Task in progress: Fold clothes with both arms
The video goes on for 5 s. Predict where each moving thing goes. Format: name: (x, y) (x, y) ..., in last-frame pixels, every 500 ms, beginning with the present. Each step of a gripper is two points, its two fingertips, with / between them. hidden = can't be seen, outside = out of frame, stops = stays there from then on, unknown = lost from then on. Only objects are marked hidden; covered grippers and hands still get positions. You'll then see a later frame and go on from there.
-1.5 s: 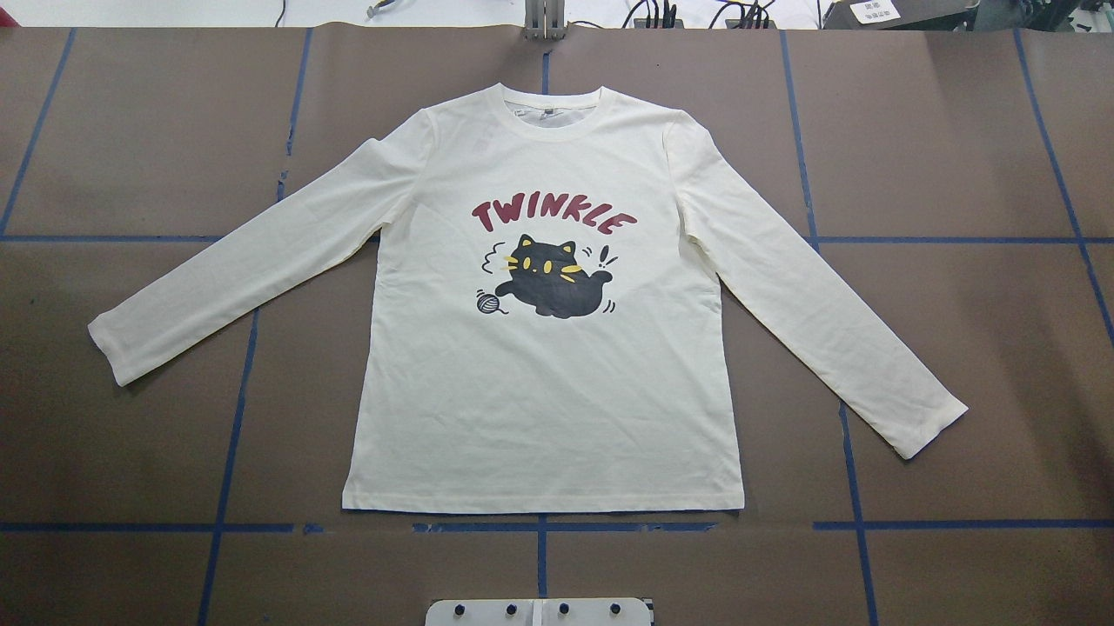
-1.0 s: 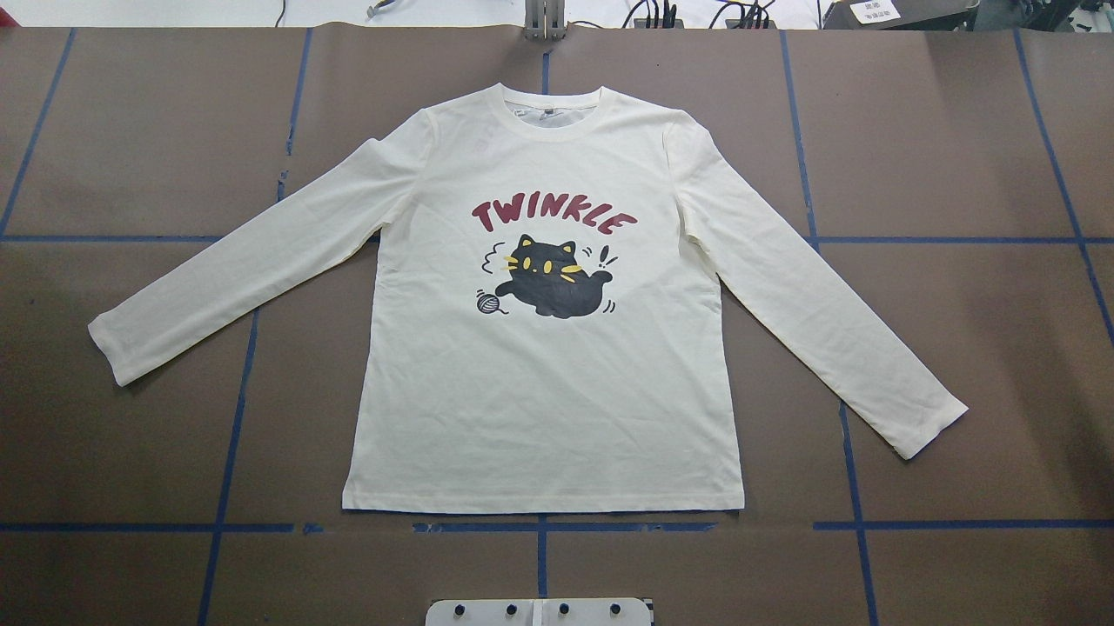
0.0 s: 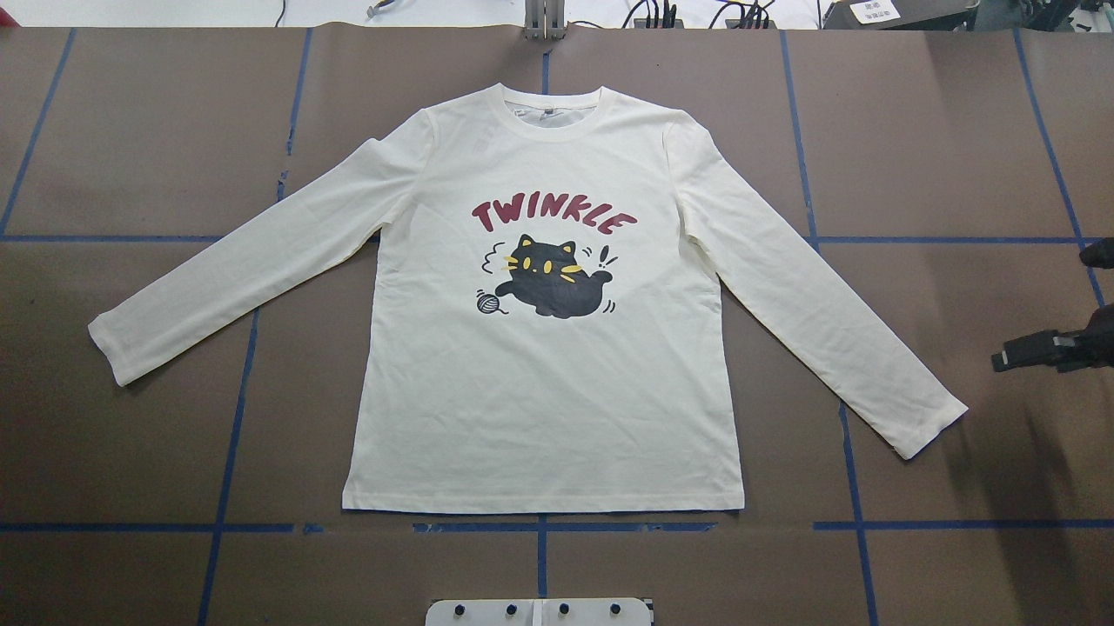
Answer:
white long-sleeved shirt: (541, 304) (541, 304) (541, 304) (541, 304) (541, 304) (539, 304) (527, 301) (509, 301) stops
robot's left gripper: outside outside outside outside outside outside outside outside outside (42, 236)/(100, 244) (114, 287)/(170, 285)
robot's right gripper: (999, 363)/(1058, 364) (948, 387)/(1004, 400) (943, 394)/(989, 405) (930, 397)/(975, 408) (947, 405)/(953, 407) (930, 401)/(931, 401) (749, 263)/(749, 263) (475, 164)/(475, 164) (355, 239)/(358, 240) (346, 212)/(386, 227) (510, 160)/(572, 195)

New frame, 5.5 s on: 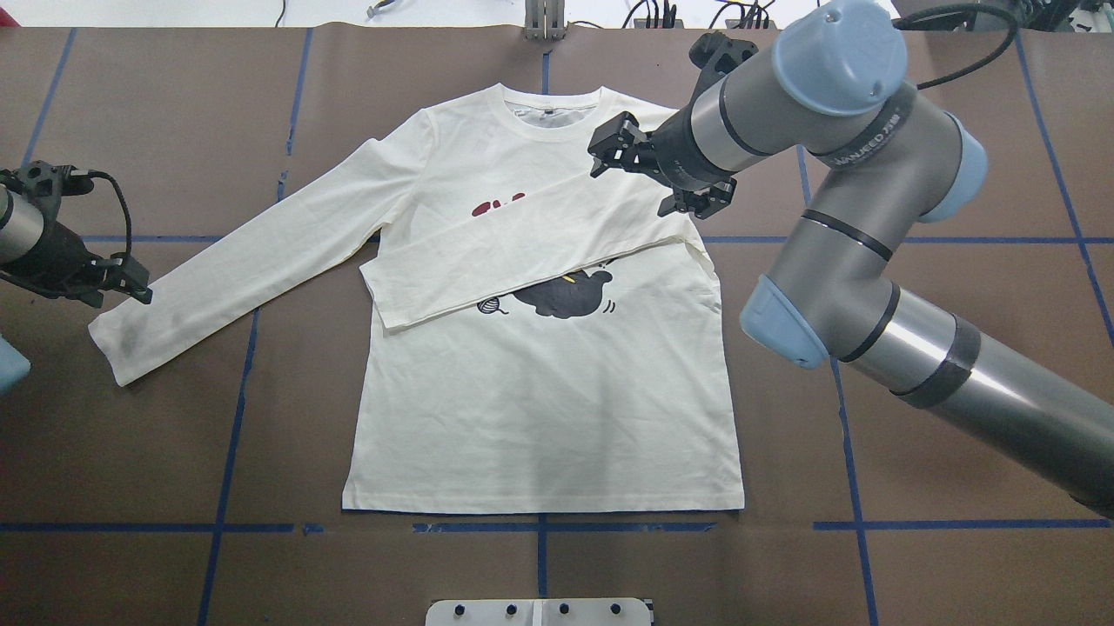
white long-sleeved shirt: (505, 303) (505, 303) (505, 303) (505, 303) (506, 303) (508, 303) (520, 303) (535, 303) (539, 305) stops
robot's left gripper: (91, 307)/(138, 304) (77, 317)/(123, 314) (83, 319)/(122, 316) (83, 322)/(117, 320) (100, 324)/(106, 323) (131, 323)/(132, 323) (215, 275)/(216, 275) (434, 191)/(434, 190) (637, 205)/(638, 204) (684, 207)/(706, 195) (627, 237)/(678, 209)
robot's right gripper: (607, 175)/(668, 210) (611, 175)/(672, 211) (611, 175)/(672, 210) (609, 172)/(670, 208) (614, 160)/(676, 197) (630, 150)/(692, 189) (753, 117)/(813, 155) (884, 108)/(943, 140) (965, 140)/(1027, 166) (975, 156)/(1037, 181) (886, 215)/(948, 238)

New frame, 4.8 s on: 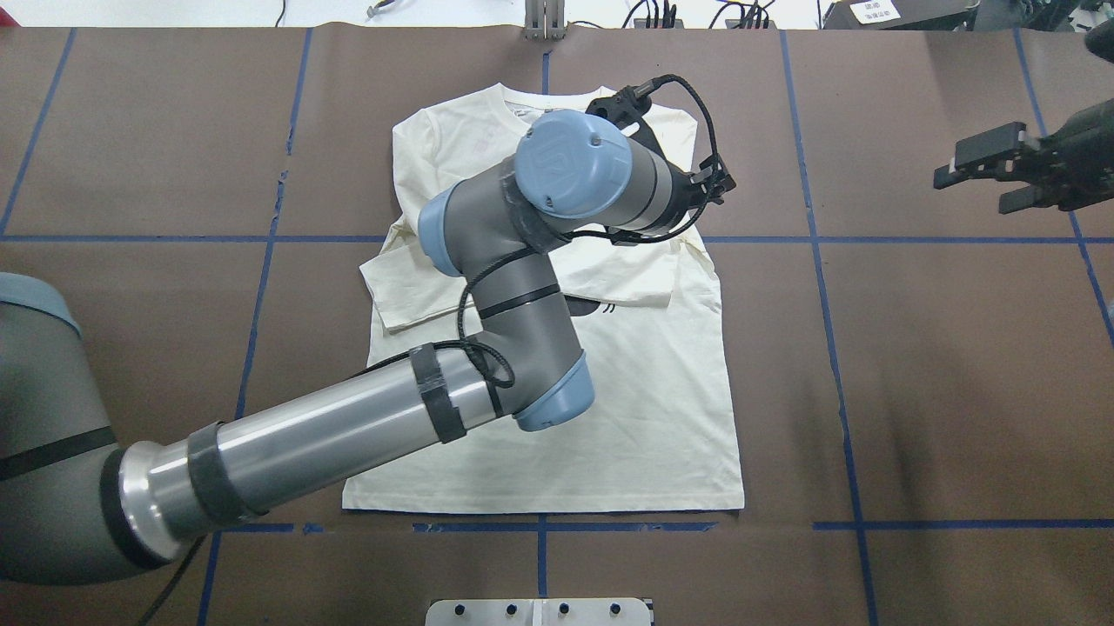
robot's left gripper: (666, 223)/(715, 195) (536, 261)/(592, 237) (438, 290)/(498, 271) (427, 287)/(493, 265) (425, 280)/(491, 256) (424, 279)/(490, 255) (423, 281)/(489, 258) (401, 351)/(465, 330) (368, 434)/(430, 409) (374, 485)/(434, 457) (354, 497)/(411, 472)
robot's right gripper: (937, 181)/(999, 204) (796, 280)/(858, 305) (707, 407)/(764, 439) (710, 471)/(755, 502) (723, 489)/(761, 515) (729, 494)/(751, 509) (737, 502)/(738, 502) (734, 501)/(734, 501) (728, 502)/(728, 502) (731, 494)/(731, 494) (733, 490)/(733, 490)

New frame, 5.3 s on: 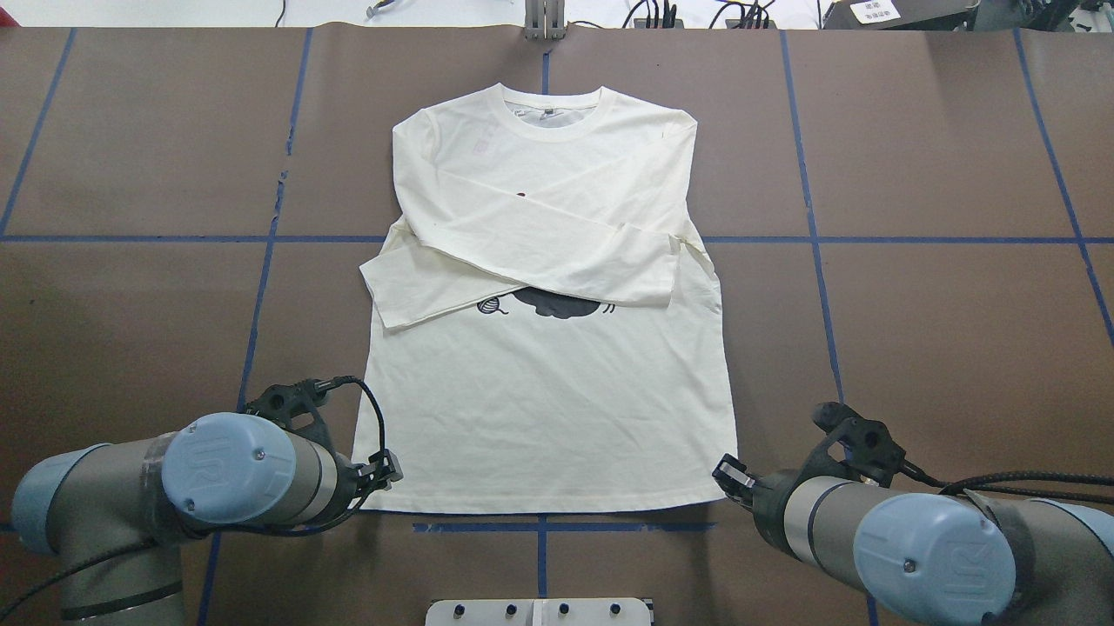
white long-sleeved shirt: (545, 308) (545, 308) (545, 308) (549, 327) (554, 345) (556, 347) (554, 294) (554, 258) (552, 244) stops
robot's left gripper: (330, 506)/(385, 482) (331, 510)/(374, 492) (341, 506)/(360, 498) (361, 503)/(362, 503) (364, 522)/(365, 522) (353, 492)/(353, 491) (400, 325)/(401, 324) (393, 218)/(394, 218) (392, 176)/(393, 176) (393, 152)/(394, 152) (379, 129)/(398, 122)
robot's right gripper: (734, 489)/(734, 489) (734, 488)/(734, 488) (734, 485)/(734, 485) (740, 486)/(740, 486) (763, 537)/(763, 537) (761, 476)/(761, 476) (710, 298)/(710, 298) (715, 195)/(715, 195) (712, 153)/(712, 153) (711, 144)/(711, 144) (704, 149)/(717, 155)

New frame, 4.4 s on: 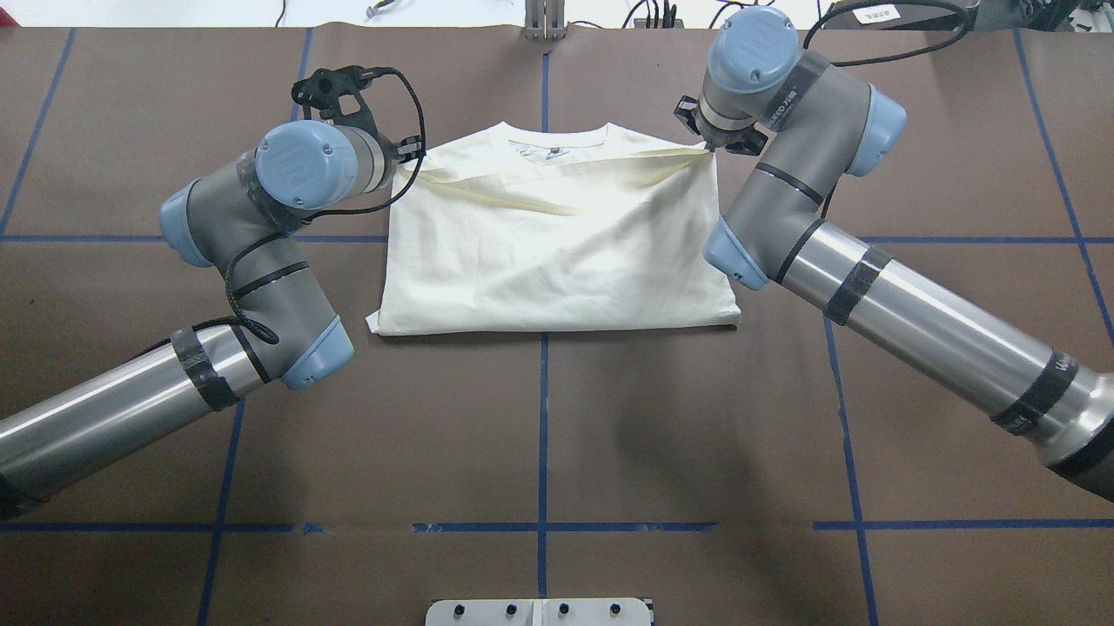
white long-sleeved shirt: (552, 237) (552, 237) (552, 237) (552, 237) (552, 237) (552, 237) (554, 239) (599, 295) (656, 383) (686, 445) (686, 445)
robot's left gripper: (394, 158)/(395, 158) (385, 135)/(396, 131) (374, 130)/(403, 119) (372, 136)/(400, 124) (370, 138)/(398, 126) (370, 138)/(398, 126) (371, 137)/(399, 125) (405, 141)/(431, 125) (441, 197)/(476, 164) (464, 245)/(502, 209) (430, 359)/(483, 319)
robot's right gripper: (713, 146)/(713, 146) (707, 142)/(708, 143) (708, 211)/(739, 227) (716, 283)/(753, 304) (718, 294)/(753, 314) (719, 302)/(749, 318) (730, 326)/(732, 327) (763, 419)/(764, 420) (818, 590)/(820, 590) (783, 620)/outside (726, 378)/(789, 420)

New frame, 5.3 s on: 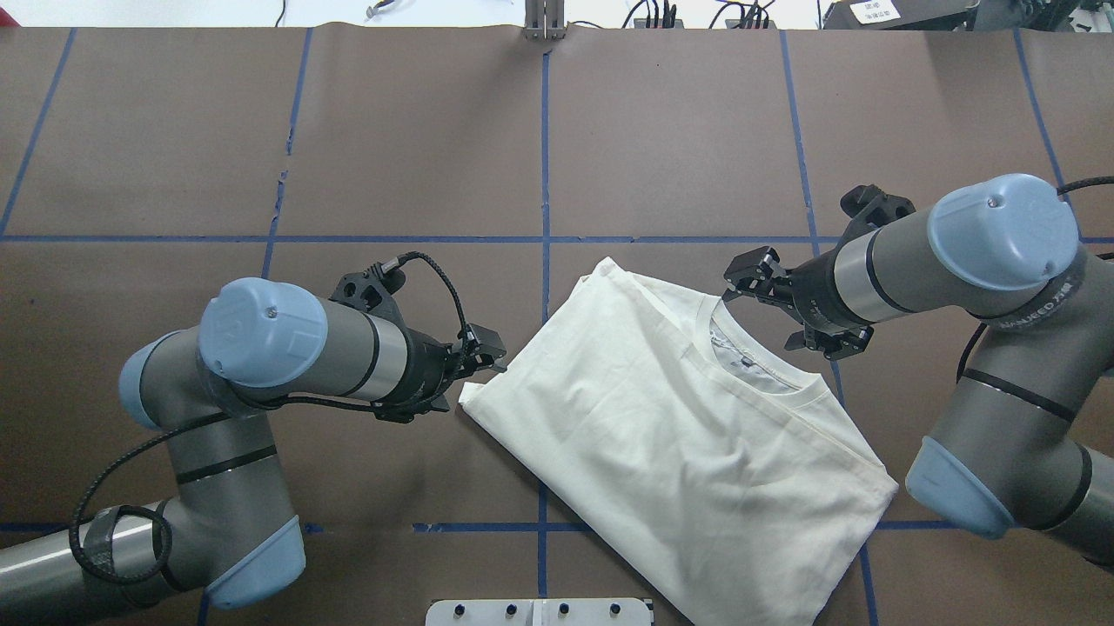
white long-sleeved shirt: (686, 445) (686, 445) (686, 445) (687, 445) (657, 419) (603, 356) (561, 296) (545, 275) stops
robot's left gripper: (448, 399)/(501, 363) (455, 408)/(502, 378) (462, 415)/(496, 393) (470, 416)/(494, 401) (472, 364)/(474, 362) (458, 193)/(460, 191) (469, 104)/(474, 102) (441, 144)/(475, 124) (430, 160)/(465, 140) stops
robot's right gripper: (729, 298)/(786, 342) (731, 285)/(788, 328) (732, 286)/(788, 329) (722, 282)/(777, 324) (722, 281)/(777, 322) (696, 269)/(752, 311) (644, 290)/(701, 329) (627, 337)/(683, 372) (625, 379)/(671, 406) (629, 393)/(670, 416) (643, 403)/(646, 405)

